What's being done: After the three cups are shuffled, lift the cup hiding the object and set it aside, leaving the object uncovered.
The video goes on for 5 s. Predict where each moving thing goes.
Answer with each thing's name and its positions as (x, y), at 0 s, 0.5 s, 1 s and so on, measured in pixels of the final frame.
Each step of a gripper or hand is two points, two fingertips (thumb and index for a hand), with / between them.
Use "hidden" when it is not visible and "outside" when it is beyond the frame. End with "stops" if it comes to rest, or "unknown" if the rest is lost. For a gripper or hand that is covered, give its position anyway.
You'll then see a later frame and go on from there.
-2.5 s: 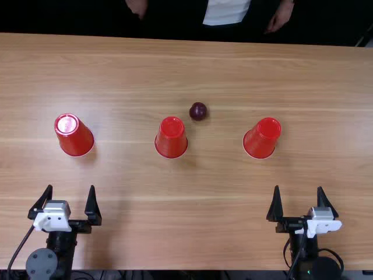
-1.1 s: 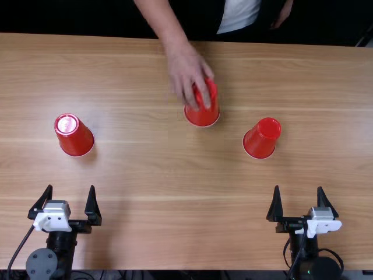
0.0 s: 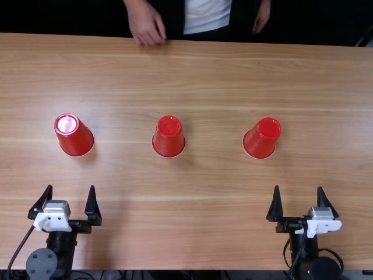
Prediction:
red plastic cup: (168, 136) (168, 137) (156, 152) (85, 134) (80, 132) (80, 132) (79, 133) (127, 135) (174, 137) stops
red plastic cup: (75, 135) (76, 134) (94, 118) (167, 129) (170, 138) (170, 138) (170, 138) (123, 136) (76, 134) stops
hand on the left: (165, 38)/(163, 43) (103, 62)/(94, 72) (95, 96)/(90, 104) (169, 100)/(171, 112) (161, 55)/(166, 66) (127, 40)/(125, 46) (89, 93)/(78, 121) (130, 97)/(129, 120) (171, 100)/(180, 120) (159, 71)/(163, 83) (147, 42)/(146, 46)
hand on the right: (254, 32)/(256, 33) (232, 49)/(232, 68) (160, 129)/(160, 143) (83, 112)/(83, 125) (104, 52)/(106, 58) (223, 46)/(216, 53) (178, 105)/(175, 121) (127, 103)/(121, 116) (76, 100)/(66, 111) (148, 76)/(141, 85) (220, 52)/(215, 58)

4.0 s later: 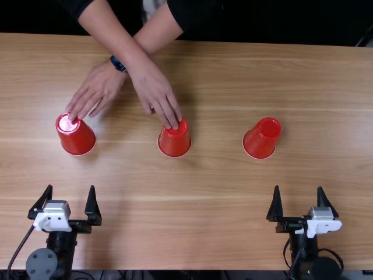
hand on the left: (171, 100)/(180, 120) (159, 71)/(163, 83) (147, 42)/(146, 46) (139, 22)/(134, 20) (138, 20)/(132, 19) stops
hand on the right: (76, 100)/(66, 111) (148, 76)/(141, 85) (220, 52)/(215, 58) (265, 35)/(263, 39) (259, 32)/(256, 35) (259, 28)/(256, 32) stops
robot's left gripper: (54, 185)/(93, 186) (54, 185)/(93, 186) (54, 185)/(93, 186) (60, 185)/(99, 189) (38, 175)/(83, 174) (21, 177)/(70, 172) (23, 194)/(72, 188) (31, 199)/(78, 192) (30, 196)/(78, 190) (26, 196)/(74, 191) (27, 189)/(76, 189)
robot's right gripper: (278, 185)/(319, 186) (278, 185)/(319, 186) (278, 185)/(319, 186) (289, 184)/(331, 187) (301, 169)/(349, 172) (301, 157)/(349, 157) (267, 175)/(311, 166) (260, 177)/(302, 167) (232, 160)/(272, 144) (197, 138)/(232, 120) (178, 129)/(211, 110)

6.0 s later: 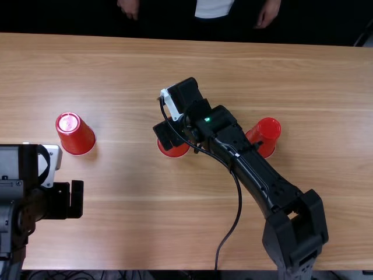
red plastic cup: (174, 136) (174, 136) (175, 136) (181, 130) (211, 153) (212, 170) (211, 173) stops
hand on the left: (136, 20)/(131, 18) (136, 21)/(130, 19) (137, 22)/(132, 20) (138, 24)/(132, 22) (139, 27)/(133, 26) (141, 32)/(135, 30) (143, 34)/(137, 32) stops
hand on the right: (258, 24)/(254, 27) (258, 26)/(254, 29) (259, 27)/(255, 31) (261, 30)/(257, 34) (261, 35)/(258, 38) (262, 39)/(261, 42) (265, 40)/(266, 43) (266, 38)/(264, 41) stops
robot's left gripper: (32, 192)/(79, 192) (32, 192)/(79, 192) (32, 193)/(79, 193) (34, 196)/(80, 197) (32, 199)/(79, 199) (29, 204)/(77, 204) (29, 205)/(77, 205) (29, 205)/(77, 205) (29, 203)/(77, 203) (30, 207)/(77, 206) (36, 212)/(81, 212)
robot's right gripper: (157, 132)/(186, 114) (160, 135)/(184, 120) (163, 133)/(181, 122) (171, 128)/(191, 115) (204, 156)/(224, 144) (203, 167)/(222, 157) (201, 173)/(226, 160) (210, 162)/(242, 147) (261, 169)/(302, 162) (278, 186)/(321, 183) (288, 210)/(332, 211)

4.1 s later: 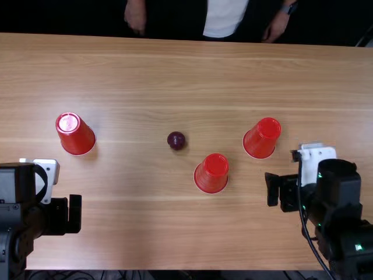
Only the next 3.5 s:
robot's left gripper: (29, 203)/(77, 203) (30, 208)/(77, 208) (38, 215)/(83, 214) (49, 212)/(90, 211) (49, 189)/(90, 189) (53, 185)/(92, 186) stops
robot's right gripper: (266, 173)/(307, 167) (278, 189)/(321, 186) (290, 214)/(334, 216) (287, 223)/(330, 227) (298, 190)/(344, 195) (288, 184)/(331, 187) (284, 185)/(325, 186) (284, 185)/(325, 186)

